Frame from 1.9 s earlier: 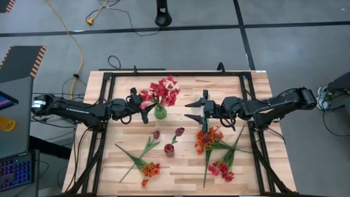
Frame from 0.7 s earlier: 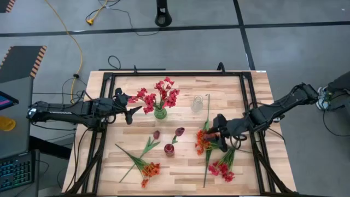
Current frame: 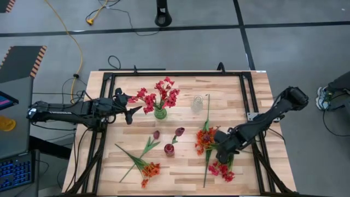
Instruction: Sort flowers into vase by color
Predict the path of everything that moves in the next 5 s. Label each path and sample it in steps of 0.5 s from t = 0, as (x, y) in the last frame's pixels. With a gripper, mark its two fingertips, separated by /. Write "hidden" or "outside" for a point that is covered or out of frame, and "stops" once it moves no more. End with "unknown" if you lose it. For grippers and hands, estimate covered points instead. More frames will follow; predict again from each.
orange flower bunch: (214, 143) (215, 143) (216, 142) (216, 142) (214, 142) (208, 138) (202, 107) (195, 94) (198, 85) (197, 84) (195, 85)
purple tulip: (207, 120) (208, 120) (209, 119) (211, 118) (209, 118) (200, 121) (196, 120) stops
robot's right gripper: (220, 152)/(223, 146) (225, 151)/(228, 145) (226, 148)/(228, 145) (227, 148)/(228, 148) (227, 149)/(227, 148) (217, 142)/(217, 142) (209, 112)/(210, 111) (201, 98)/(201, 97) (195, 91)/(196, 90) stops

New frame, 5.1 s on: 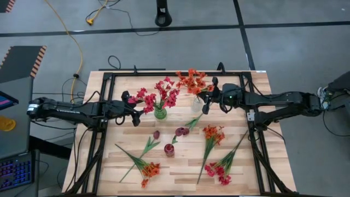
robot's right gripper: (194, 92)/(194, 91) (194, 93)/(194, 91) (196, 98)/(198, 92) (204, 103)/(206, 97) (215, 108)/(217, 103) (208, 118)/(210, 112) (196, 128)/(196, 123) (196, 127)/(196, 122) (198, 124)/(197, 119) stops

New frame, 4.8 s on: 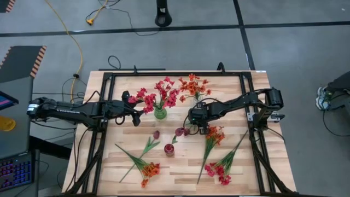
purple tulip: (196, 119) (197, 120) (197, 121) (197, 120) (195, 119) (195, 118) (196, 120) (196, 121) (196, 121) (196, 116) (197, 110)
robot's right gripper: (199, 123)/(199, 119) (199, 123)/(199, 122) (200, 123)/(200, 123) (200, 124)/(200, 121) (197, 123)/(197, 118) (197, 120)/(196, 115) (198, 124)/(197, 119) (200, 123)/(200, 123) (200, 122)/(200, 122) (202, 115)/(202, 115) (202, 110)/(202, 110)

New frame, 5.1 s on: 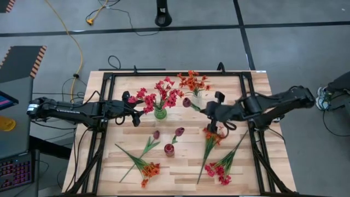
purple tulip: (197, 109) (194, 126) (192, 143) (188, 156) (179, 152) (174, 148) (172, 143) stops
robot's right gripper: (201, 112)/(201, 112) (193, 122)/(193, 122) (188, 144)/(188, 144) (180, 153)/(180, 153) (172, 149)/(172, 149) (170, 146)/(170, 146) (170, 143)/(170, 143) stops

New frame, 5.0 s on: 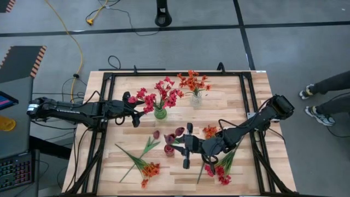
purple tulip: (171, 142) (174, 145) (174, 148) stops
orange flower bunch: (143, 165) (143, 165) (143, 165) (143, 165) (143, 165) (143, 165) (144, 162) (146, 159) (147, 156) (145, 144) (144, 130)
robot's left gripper: (145, 103)/(148, 111) (145, 104)/(148, 112) (146, 122)/(145, 131) (138, 144)/(134, 152) (135, 153)/(132, 162) (134, 153)/(132, 162) (135, 154)/(134, 159) (133, 157)/(133, 158) (134, 155)/(134, 155) (131, 149)/(131, 149) (134, 135)/(134, 136)
robot's right gripper: (168, 145)/(169, 142) (171, 149)/(172, 138) (182, 153)/(182, 142) (183, 153)/(183, 143) (183, 153)/(183, 143) (183, 153)/(183, 143) (183, 153)/(183, 143) (183, 153)/(183, 143) (181, 154)/(181, 143) (179, 152)/(179, 140) (175, 142)/(176, 130)

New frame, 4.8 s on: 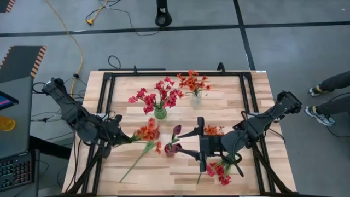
orange flower bunch: (143, 136) (145, 122) (146, 108) (160, 103) (173, 108) (183, 104) (193, 98) (204, 92) (212, 85) (219, 78) (217, 76)
robot's left gripper: (132, 142)/(132, 142) (134, 126)/(134, 126) (148, 115)/(148, 116) (164, 113)/(164, 114) (174, 117)/(174, 118) (174, 117)/(174, 118) (172, 112)/(173, 121) (164, 117)/(164, 127) stops
robot's right gripper: (178, 150)/(178, 137) (172, 132)/(173, 120) (166, 121)/(167, 109) (165, 120)/(166, 108) (165, 121)/(166, 110) (166, 116)/(166, 115) (177, 108)/(177, 106) (195, 100)/(195, 99) (208, 93)/(209, 92) (211, 82)/(211, 82) (205, 78)/(206, 78)

